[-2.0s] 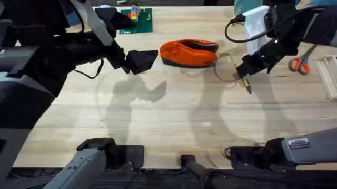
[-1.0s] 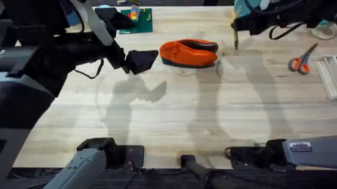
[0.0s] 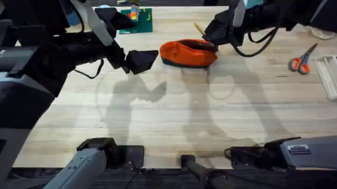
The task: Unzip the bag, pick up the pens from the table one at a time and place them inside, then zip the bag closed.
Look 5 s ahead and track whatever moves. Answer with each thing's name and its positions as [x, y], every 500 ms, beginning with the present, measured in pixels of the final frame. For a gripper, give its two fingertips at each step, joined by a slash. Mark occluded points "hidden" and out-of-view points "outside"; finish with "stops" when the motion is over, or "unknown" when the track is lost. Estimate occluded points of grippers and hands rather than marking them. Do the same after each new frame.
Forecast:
yellow pen with black tip: [206, 37] [206, 43] [203, 46] [201, 50] [201, 54] stops
robot's right gripper: [203, 35]/[203, 35] [202, 40]/[202, 40] [200, 46]/[200, 46] [197, 50]/[197, 50] [196, 58]/[196, 42] [196, 61]/[196, 38] [193, 50]/[197, 26] [194, 34]/[205, 11] [210, 13]/[229, 4] [212, 25]/[231, 26] [212, 24]/[231, 25]

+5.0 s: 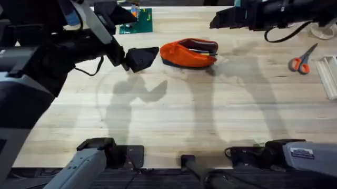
robot's left gripper: [137, 20]/[157, 45] [136, 14]/[151, 39] [138, 22]/[148, 43] [140, 27]/[149, 47] stops
robot's right gripper: [212, 24]/[231, 25] [212, 24]/[231, 25] [212, 24]/[231, 25] [207, 20]/[226, 26] [175, 20]/[200, 32] [164, 23]/[188, 44] [163, 28]/[185, 49] [163, 37]/[184, 56] [160, 38]/[181, 55] stops

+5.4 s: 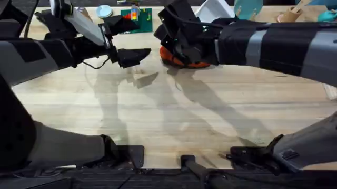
robot's left gripper: [140, 27]/[149, 47] [140, 27]/[149, 47] [140, 27]/[149, 47] [140, 27]/[149, 47] [140, 27]/[149, 47] [140, 27]/[149, 47] [140, 27]/[149, 47] [140, 27]/[149, 47] [139, 27]/[149, 47] [143, 38]/[150, 56] [159, 45]/[164, 64]
robot's right gripper: [164, 39]/[178, 51] [168, 42]/[174, 48] [171, 44]/[171, 45] [171, 40]/[171, 40] [172, 38]/[172, 38] stops

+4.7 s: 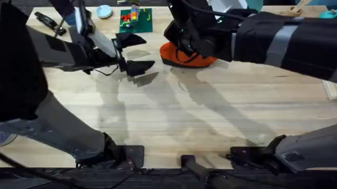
robot's left gripper: [146, 42]/[153, 59] [163, 44]/[168, 64] [167, 39]/[172, 59] [169, 42]/[173, 54] [170, 47]/[170, 47] stops
robot's right gripper: [174, 36]/[174, 36] [174, 36]/[174, 36] [174, 36]/[174, 36] [174, 36]/[174, 36] [174, 36]/[174, 36] [175, 37]/[175, 37] [180, 37]/[180, 37] [187, 38]/[187, 39] [198, 40]/[198, 40] [216, 43]/[216, 43] [229, 50]/[229, 50]

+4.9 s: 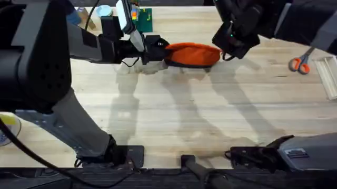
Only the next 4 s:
robot's left gripper: [171, 48]/[171, 48] [174, 49]/[174, 49] [173, 49]/[173, 49] [172, 48]/[172, 48] [169, 47]/[169, 47] [169, 47]/[169, 47] [166, 41]/[170, 52] [163, 37]/[170, 55] [152, 22]/[164, 37]
robot's right gripper: [227, 48]/[227, 48] [235, 53]/[235, 53] [234, 62]/[234, 62] [237, 75]/[237, 75] [233, 59]/[244, 78] [223, 31]/[240, 51] [221, 29]/[238, 49] [221, 30]/[239, 49] [222, 27]/[243, 43]

